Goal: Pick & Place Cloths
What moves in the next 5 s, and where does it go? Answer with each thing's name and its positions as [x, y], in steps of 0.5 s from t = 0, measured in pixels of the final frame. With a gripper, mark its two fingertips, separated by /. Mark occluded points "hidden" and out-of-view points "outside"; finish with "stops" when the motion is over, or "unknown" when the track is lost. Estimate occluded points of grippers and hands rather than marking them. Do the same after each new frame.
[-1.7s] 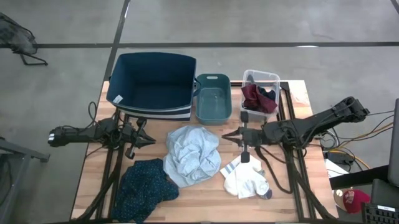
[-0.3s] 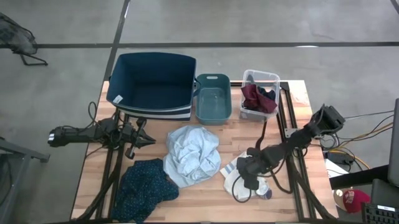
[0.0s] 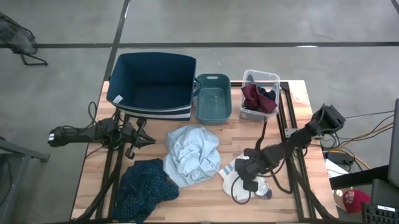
small white sock: [251, 181] [241, 173] [226, 148] [220, 122] [215, 96] [211, 102] [214, 112] stops
gray patterned sock: [262, 185] [254, 186] stops
robot's right gripper: [242, 175]/[242, 173] [233, 170]/[233, 170] [222, 149]/[222, 149] [228, 108]/[228, 108] [220, 87]/[220, 87] [216, 97]/[218, 95] [218, 129]/[219, 121] [233, 167]/[233, 160] [235, 177]/[235, 170] [237, 172]/[237, 164] [236, 169]/[236, 165]

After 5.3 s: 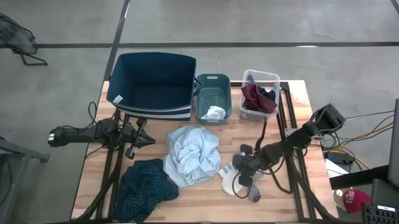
white sock with gray stripes: [238, 174] [229, 173] [224, 167] [215, 152] [211, 117] [215, 89] [216, 92] [212, 102] [212, 107] stops
robot's right gripper: [235, 168]/[235, 167] [225, 166]/[225, 166] [226, 152]/[226, 152] [218, 140]/[218, 139] [219, 104]/[219, 104] [222, 70]/[222, 70] [222, 80]/[222, 79] [217, 92]/[219, 89] [215, 103]/[219, 95] [227, 148]/[227, 139] [245, 177]/[245, 168]

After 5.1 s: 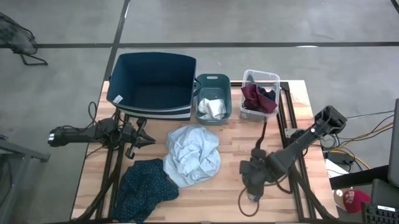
gray patterned sock: [253, 186] [253, 186] [251, 187] [237, 175] [223, 133] [221, 93] [217, 93] [213, 93] stops
robot's left gripper: [154, 141]/[154, 143] [155, 141]/[154, 143] [155, 141]/[154, 143] [155, 141]/[154, 143] [155, 141]/[154, 143] [155, 141]/[154, 143] [155, 141]/[154, 143] [155, 136]/[154, 138] [148, 128]/[148, 130] [146, 130]/[145, 131] [156, 134]/[156, 135]
robot's right gripper: [248, 178]/[249, 169] [255, 182]/[257, 173] [253, 180]/[253, 177] [238, 171]/[238, 170] [226, 128]/[226, 127] [226, 90]/[226, 90] [220, 86]/[221, 85] [217, 96]/[222, 90] [211, 105]/[213, 100] [214, 123]/[214, 123] [238, 129]/[238, 129]

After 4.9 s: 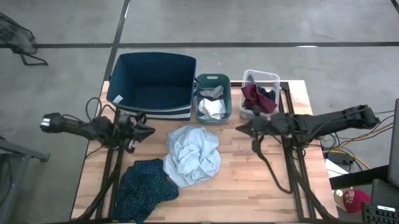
light blue shirt: [191, 156] [191, 156] [191, 156] [191, 156] [191, 156] [191, 156] [191, 156] [190, 155] [187, 149] [170, 111] [159, 98]
robot's left gripper: [155, 130]/[154, 131] [167, 145]/[167, 146] [184, 153]/[184, 155] [191, 154]/[191, 160] [188, 148]/[190, 160] [188, 155]/[190, 166] [191, 162]/[191, 164] [186, 152]/[186, 153] [180, 132]/[181, 133] [155, 84]/[156, 86] [137, 57]/[139, 58]
robot's right gripper: [234, 129]/[234, 129] [247, 133]/[247, 133] [253, 132]/[253, 132] stops

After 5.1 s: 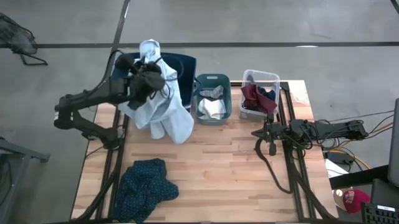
light blue shirt: [157, 98] [161, 105] [164, 112] [164, 112] [164, 112] [163, 110] [163, 111] [162, 110] [161, 108] [160, 105] [160, 103]
robot's left gripper: [140, 57]/[142, 58] [148, 64]/[153, 67] [149, 68]/[159, 77] [164, 117]/[169, 128] [172, 132]/[174, 140] [176, 122]/[175, 125] [178, 122]/[178, 122] [176, 111]/[176, 111] [144, 64]/[144, 64] [139, 52]/[141, 53] [133, 57]/[142, 61]

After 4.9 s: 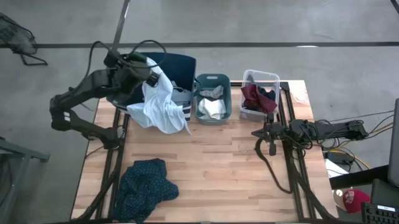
light blue shirt: [160, 102] [161, 108] [161, 108] [161, 108] [161, 107] [162, 107] [162, 103] [162, 98] [162, 93] [162, 95] [162, 99]
robot's left gripper: [134, 54]/[142, 58] [135, 70]/[146, 76] [148, 116]/[156, 124] [147, 125]/[155, 131] [149, 121]/[157, 126] [153, 116]/[161, 120] [160, 119]/[160, 119] [158, 100]/[158, 100] [131, 55]/[132, 55] [144, 47]/[145, 47] [147, 63]/[154, 67]

